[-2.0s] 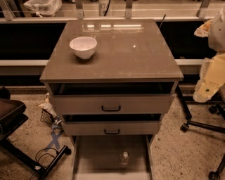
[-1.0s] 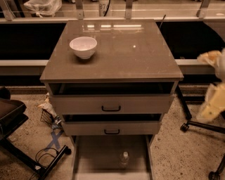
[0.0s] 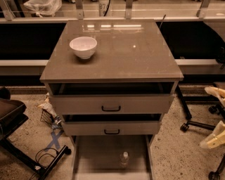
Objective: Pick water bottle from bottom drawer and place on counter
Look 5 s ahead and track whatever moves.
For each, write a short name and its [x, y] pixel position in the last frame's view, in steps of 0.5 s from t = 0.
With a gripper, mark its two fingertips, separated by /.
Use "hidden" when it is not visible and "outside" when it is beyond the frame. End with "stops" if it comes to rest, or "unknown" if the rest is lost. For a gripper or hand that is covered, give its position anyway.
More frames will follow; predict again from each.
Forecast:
robot gripper: [206, 89]/[201, 145] [198, 100]/[191, 150] [189, 111]/[181, 156] [178, 125]/[170, 167] [173, 131]/[166, 172] [169, 134]/[161, 173] [164, 137]/[157, 175] [157, 140]/[151, 177] [149, 144]/[143, 178] [140, 147]/[136, 178] [132, 149]/[128, 175]

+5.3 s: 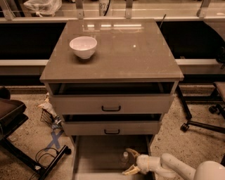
clear plastic water bottle: [124, 160] [123, 165] [124, 167] [127, 164] [133, 150] [138, 135] [140, 122] [141, 109] [142, 96] [140, 73] [141, 52]
robot gripper: [127, 149]/[123, 173] [123, 152]/[119, 167] [124, 154]/[119, 166] [128, 152]/[123, 163] [135, 140]/[129, 150] [140, 125]/[134, 135] [141, 111]/[136, 121] [141, 98]/[135, 108] [141, 85]/[135, 95] [138, 62]/[132, 72] [137, 40]/[131, 51]

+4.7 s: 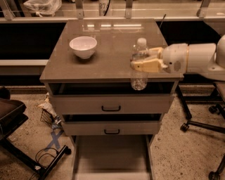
clear plastic water bottle: [140, 65] [141, 45] [140, 25] [144, 24] [148, 30] [150, 40] [151, 44] [151, 44] [152, 44] [153, 43] [156, 40]
robot gripper: [137, 54]/[131, 65] [136, 34]/[131, 44] [135, 15]/[129, 24] [140, 15]/[135, 24] [144, 22]/[139, 29] [147, 31]/[142, 38] [148, 36]/[144, 42] [148, 36]/[144, 42] [148, 36]/[144, 42] [149, 35]/[144, 44] [152, 34]/[144, 50]

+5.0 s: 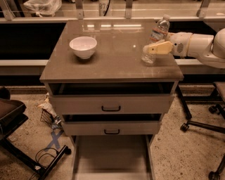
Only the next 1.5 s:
clear plastic water bottle: [156, 40] [147, 30] [134, 29] [125, 31]
robot gripper: [152, 34]/[144, 50] [151, 35]/[142, 48] [150, 36]/[141, 46] [149, 37]/[140, 45]

